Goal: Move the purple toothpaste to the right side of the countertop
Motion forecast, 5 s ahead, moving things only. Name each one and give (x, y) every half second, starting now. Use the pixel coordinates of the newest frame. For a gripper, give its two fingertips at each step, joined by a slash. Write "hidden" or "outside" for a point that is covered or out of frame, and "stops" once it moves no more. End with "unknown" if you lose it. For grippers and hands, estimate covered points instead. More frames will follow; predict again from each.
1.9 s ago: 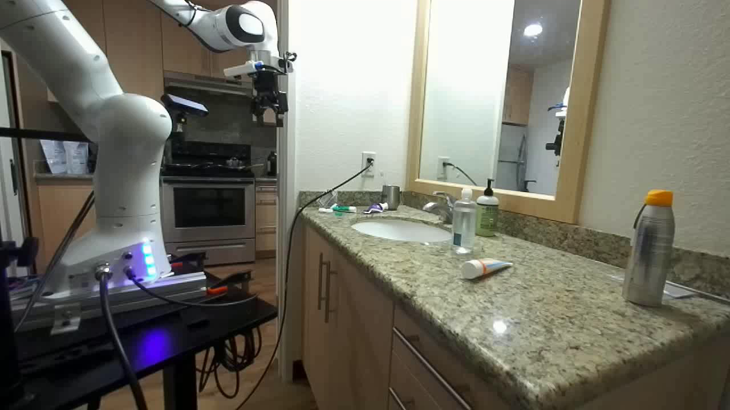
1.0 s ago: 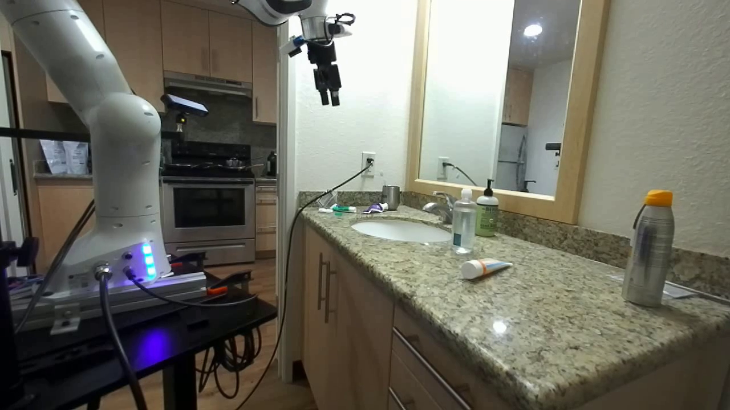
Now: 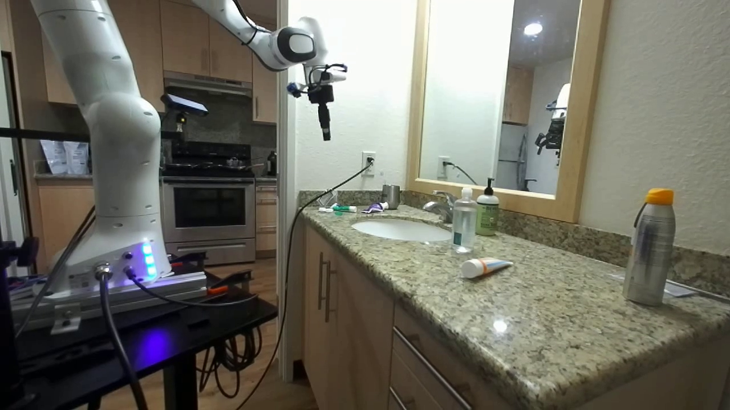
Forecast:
gripper: (329, 140)/(328, 138) (326, 145)/(325, 142) (339, 148)/(330, 146) (347, 147)/(336, 145) (359, 158)/(341, 158) (370, 166)/(352, 168) (390, 167)/(372, 168) (379, 175)/(360, 175) (378, 179)/(360, 177) (383, 205)/(366, 204) (383, 212)/(366, 211)

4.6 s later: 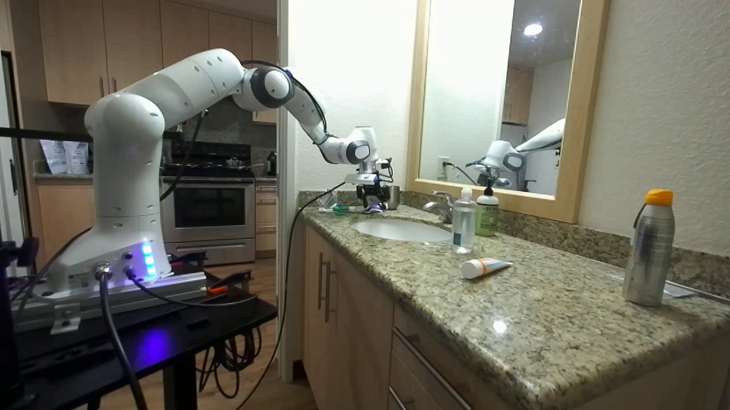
purple toothpaste tube: (375, 208) (379, 208) (382, 208) (389, 202) (410, 169) (433, 140) (460, 139) (461, 141) (463, 141) (494, 150) (530, 197)
gripper: (383, 209)/(366, 208) (382, 213)/(367, 211) (378, 212)/(371, 211) (387, 208)/(385, 208) (408, 170)/(407, 170) (428, 140)/(427, 140) (460, 146)/(459, 146) (475, 153)/(475, 152) (455, 146)/(455, 145) (489, 148)/(490, 146) (525, 208)/(528, 207)

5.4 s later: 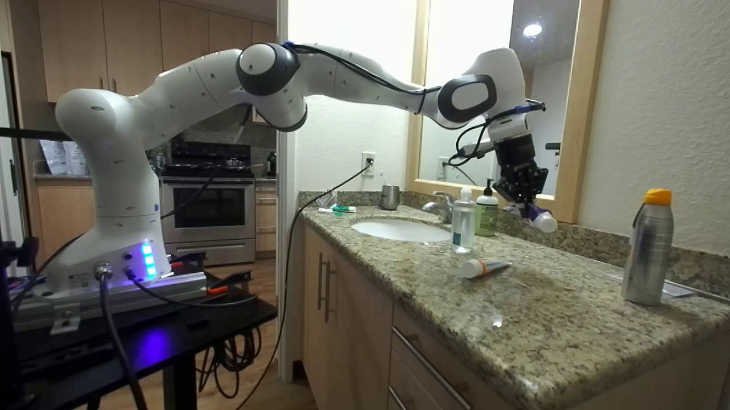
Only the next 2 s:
purple toothpaste tube: (534, 215) (511, 242) (517, 261) (523, 270) (524, 271)
gripper: (528, 218)/(531, 217) (506, 243)/(510, 243) (513, 256)/(518, 256) (511, 266)/(535, 266) (524, 211)/(567, 199)

